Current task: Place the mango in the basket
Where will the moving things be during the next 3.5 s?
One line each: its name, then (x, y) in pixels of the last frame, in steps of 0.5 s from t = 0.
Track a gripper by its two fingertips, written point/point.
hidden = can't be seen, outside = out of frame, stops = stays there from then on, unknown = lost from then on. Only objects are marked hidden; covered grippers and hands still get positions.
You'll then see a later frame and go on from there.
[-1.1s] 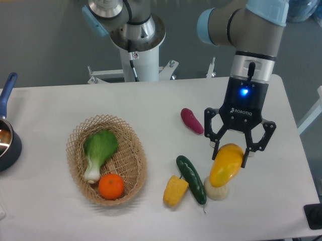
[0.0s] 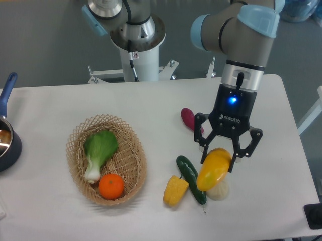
yellow mango: (214, 169) (174, 163) (139, 158) (111, 154) (106, 153) (109, 156) (114, 160) (117, 163)
gripper: (225, 169)/(216, 167) (196, 163)/(188, 159) (141, 162)/(136, 158) (125, 157)/(121, 152) (123, 156)/(119, 151) (125, 160)/(122, 155) (129, 165)/(118, 151) (136, 166)/(120, 146)

